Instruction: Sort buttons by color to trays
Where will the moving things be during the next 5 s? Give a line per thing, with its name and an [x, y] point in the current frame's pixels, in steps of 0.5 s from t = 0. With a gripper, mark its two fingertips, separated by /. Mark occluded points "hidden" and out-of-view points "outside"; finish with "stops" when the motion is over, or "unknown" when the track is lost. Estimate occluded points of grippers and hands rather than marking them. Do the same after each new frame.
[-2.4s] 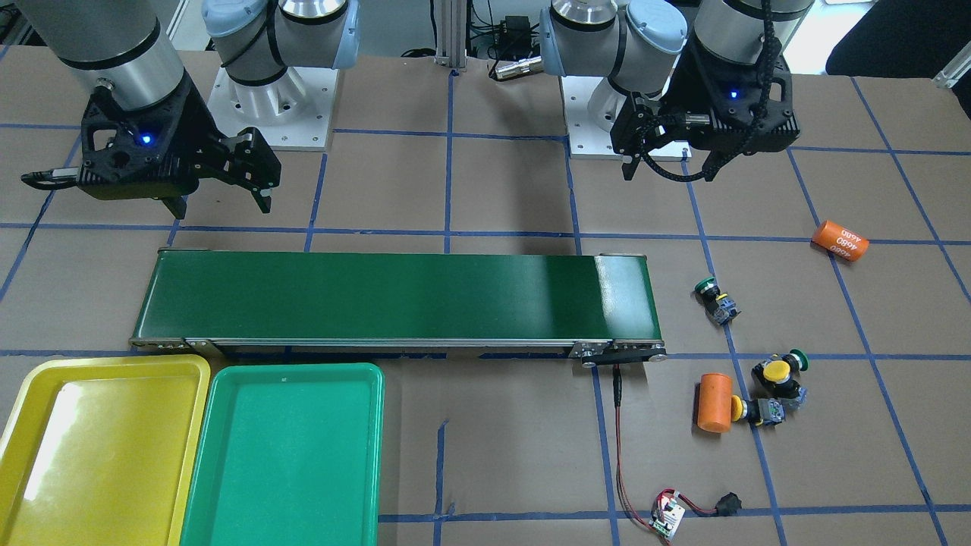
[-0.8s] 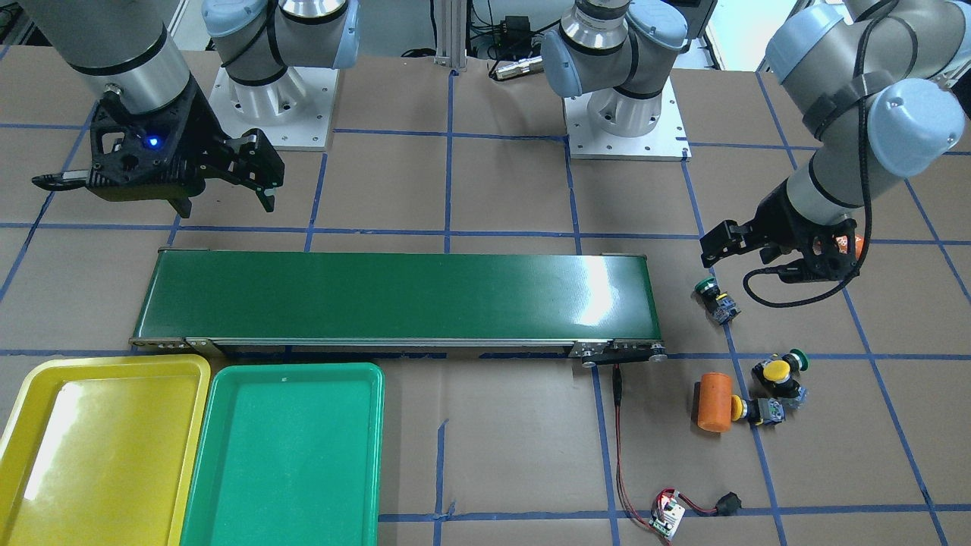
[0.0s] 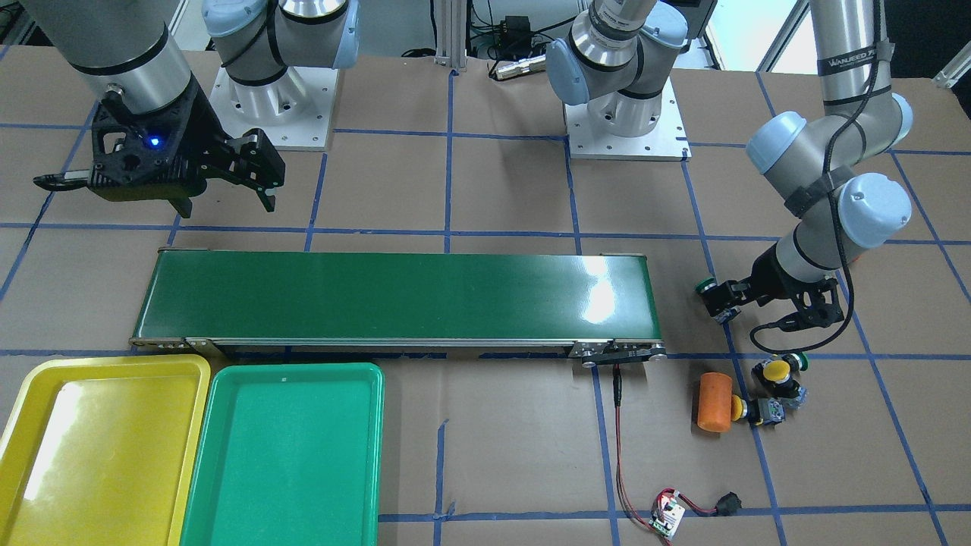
green push button: [716, 300] [719, 298] [708, 293] [672, 280] [636, 277] [599, 287] [574, 291] [561, 289] [549, 288] [537, 288] [525, 288]
robot's left gripper: [754, 302]/[710, 311] [737, 308]/[706, 314] [733, 308]/[717, 310] [698, 291]/[679, 285] [640, 295]/[621, 288] [596, 295]/[577, 291] [622, 303]/[569, 296] [710, 337]/[652, 328] [757, 383]/[700, 368] [746, 389]/[693, 373] [737, 386]/[687, 373]

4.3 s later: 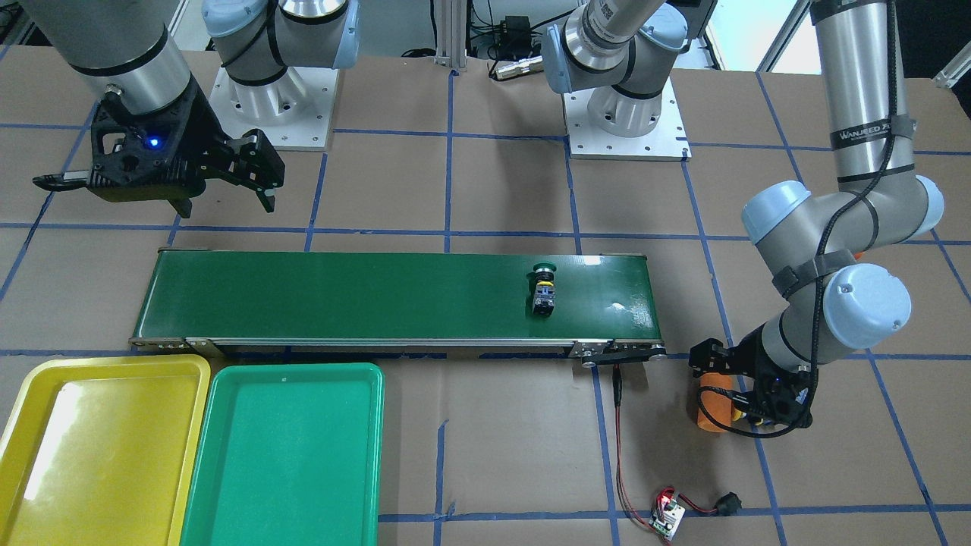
green push button: [542, 288] [530, 288] [518, 288] [507, 288] [494, 288] [482, 288] [468, 288] [456, 288] [444, 288] [431, 288] [418, 288]
plain orange cylinder: [715, 402] [715, 402] [715, 402] [705, 384] [687, 349] [667, 315] [581, 275] [562, 282] [550, 287] [537, 287] [524, 288]
robot's left gripper: [751, 389]/[696, 373] [744, 387]/[692, 372] [732, 387]/[689, 377] [729, 380]/[702, 374] [728, 349]/[701, 338] [691, 314]/[670, 291] [604, 288]/[595, 261] [588, 297]/[580, 265] [633, 304]/[610, 255] [757, 289]/[714, 253] [832, 269]/[785, 250]
robot's right gripper: [270, 207]/[193, 213] [270, 207]/[193, 212] [269, 206]/[193, 211] [269, 206]/[193, 211] [268, 207]/[192, 212] [268, 208]/[192, 213] [268, 208]/[192, 213] [268, 208]/[192, 213] [268, 208]/[191, 213] [263, 199]/[184, 205] [257, 175]/[175, 181]

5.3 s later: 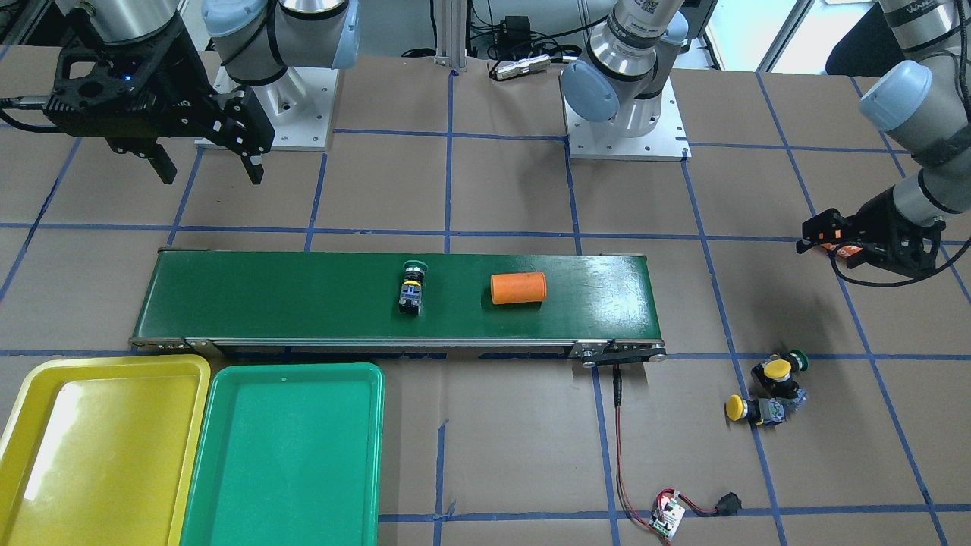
green push button: [411, 288] [399, 288] [386, 288] [372, 288] [359, 288] [345, 288] [332, 288] [318, 288] [305, 290] [292, 296] [279, 302]
plain orange cylinder: [517, 288] [505, 288] [492, 288] [479, 288] [467, 288] [454, 288] [441, 288] [427, 288] [414, 288] [403, 287] [391, 287]
orange cylinder with white print: [840, 240] [840, 240] [840, 240] [840, 240] [839, 240] [832, 242] [812, 251] [750, 261] [643, 271] [618, 276] [594, 281]
robot's left gripper: [843, 264]/[797, 250] [867, 237]/[826, 235] [873, 233]/[834, 233] [860, 232]/[826, 237] [849, 246]/[821, 250] [845, 244]/[827, 246] [856, 259]/[831, 258] [770, 263]/[743, 270] [638, 266]/[616, 284] [603, 278]/[586, 298] [625, 272]/[589, 305]
robot's right gripper: [257, 180]/[177, 179] [258, 188]/[183, 179] [253, 196]/[175, 190] [247, 199]/[169, 193] [278, 220]/[208, 213] [303, 245]/[243, 240] [312, 267]/[255, 262] [314, 282]/[259, 278] [316, 286]/[263, 282] [313, 290]/[272, 287] [297, 296]/[277, 295]

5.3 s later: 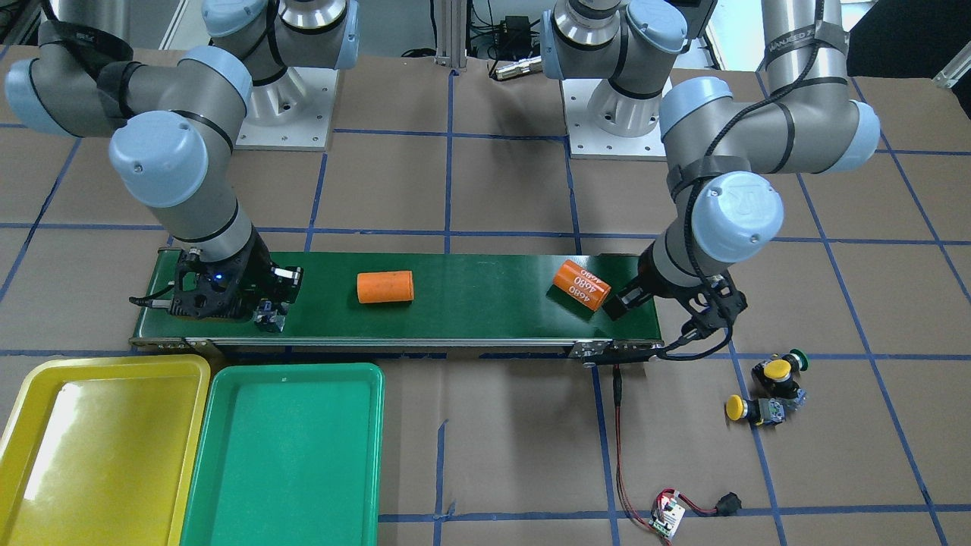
green push button: [273, 305] [258, 347] [243, 389] [233, 423] [238, 426] [242, 430] stops
plain orange cylinder: [385, 287] [373, 287] [360, 287] [347, 287] [334, 287] [321, 287] [308, 287] [294, 286] [281, 286] [268, 285] [255, 285]
orange cylinder with white print: [581, 284] [566, 288] [550, 292] [536, 296] [524, 294] [512, 293] [499, 293] [487, 293] [474, 293] [461, 293] [448, 293]
yellow push button: [780, 381] [780, 381] [780, 381] [779, 381] [775, 380] [771, 379] [769, 375] [749, 361] [692, 335] [635, 310] [593, 291]
robot's left gripper: [659, 278]/[616, 309] [766, 316]/[717, 333] [807, 363]/[760, 379] [807, 385]/[761, 400] [811, 382]/[768, 398] [787, 384]/[754, 397] [772, 381]/[759, 386] [762, 359]/[748, 366] [695, 309]/[681, 318] [619, 285]/[606, 298] [606, 289]/[593, 302]
robot's right gripper: [285, 310]/[264, 310] [253, 337]/[230, 336] [237, 377]/[214, 377] [249, 426]/[227, 426] [255, 426]/[224, 426] [252, 398]/[185, 398] [278, 281]/[199, 283] [277, 212]/[195, 213] stops

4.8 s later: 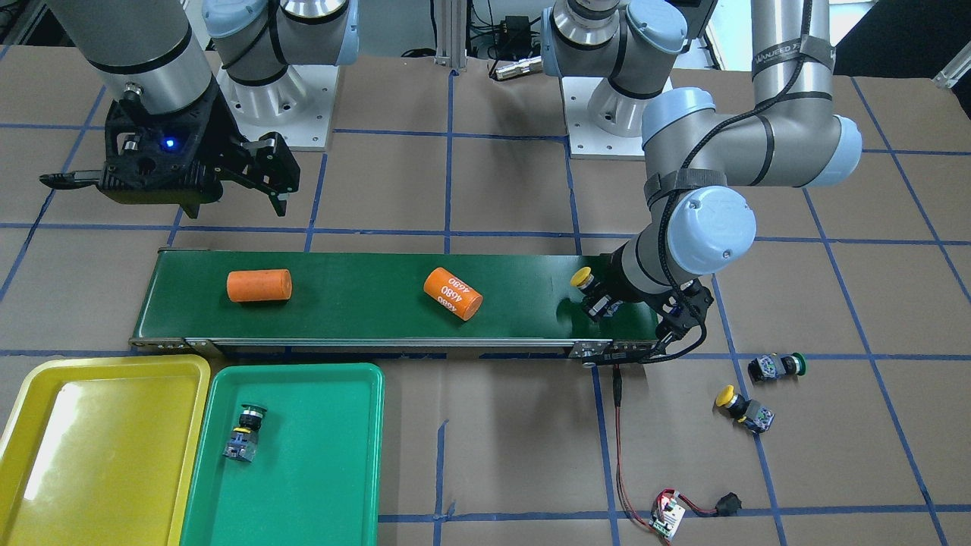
plain orange cylinder: [259, 285] [245, 285] [231, 285] [218, 284] [204, 284] [190, 284] [177, 284] [163, 284] [149, 284] [122, 291] [95, 298]
orange cylinder with white print: [452, 293] [439, 293] [426, 292] [414, 292] [401, 291] [388, 291] [374, 291] [362, 290] [349, 290] [339, 288] [328, 286]
yellow push button: [596, 293] [586, 287] [575, 285] [562, 285] [550, 285] [537, 285] [525, 285] [511, 285] [498, 285] [486, 285] [475, 285]
yellow push button: [745, 408] [745, 408] [745, 408] [745, 408] [745, 408] [745, 407] [745, 407] [733, 387] [721, 366] [683, 342] [645, 319]
robot's left gripper: [602, 289]/[590, 302] [637, 279]/[603, 314] [729, 321]/[683, 348] [786, 407]/[732, 417] [775, 419]/[722, 426] [772, 406]/[720, 414] [767, 402]/[720, 413] [752, 408]/[726, 413] [731, 373]/[704, 375] [662, 325]/[634, 315] [629, 312]/[608, 291]
robot's right gripper: [280, 209]/[200, 211] [277, 206]/[197, 207] [273, 197]/[191, 198] [271, 194]/[190, 195] [271, 191]/[189, 192] [272, 186]/[192, 187] [273, 183]/[193, 184] [271, 183]/[190, 184] [268, 185]/[188, 186] [248, 185]/[168, 186] [238, 187]/[158, 187]

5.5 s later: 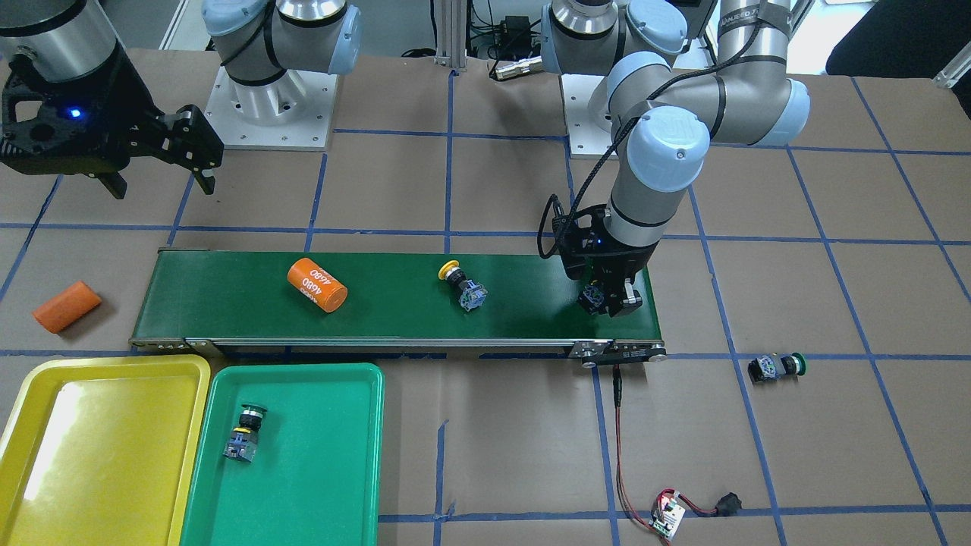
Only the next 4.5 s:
plain orange cylinder: [67, 306] [61, 300] [56, 293] [50, 287] stops
orange cylinder with white print: [317, 284] [305, 283] [292, 283] [280, 282] [268, 282] [256, 282] [244, 282] [232, 281] [221, 280] [214, 279]
yellow push button: [463, 285] [450, 285] [438, 285] [425, 285] [413, 285] [401, 285] [389, 285] [378, 285] [366, 285] [360, 285]
yellow push button: [604, 294] [590, 292] [576, 289] [562, 287] [551, 287] [540, 287] [529, 287] [517, 287] [506, 287] [499, 287]
green push button: [778, 365] [778, 365] [778, 365] [778, 365] [778, 365] [778, 365] [778, 365] [751, 353] [722, 339] [706, 331]
robot's left gripper: [603, 310]/[594, 285] [589, 299]/[584, 274] [605, 313]/[591, 267] [728, 342]/[684, 300] [792, 374]/[751, 329] [786, 402]/[754, 356] [788, 395]/[758, 352] [772, 379]/[759, 359] [750, 368]/[737, 348] [673, 334]/[660, 314]
robot's right gripper: [208, 189]/[127, 193] [198, 180]/[116, 186] [224, 194]/[147, 202] [256, 208]/[186, 217] [306, 221]/[241, 225] [321, 236]/[259, 239] [326, 255]/[267, 259] [323, 258]/[265, 264] [318, 251]/[263, 269] [307, 248]/[256, 273]

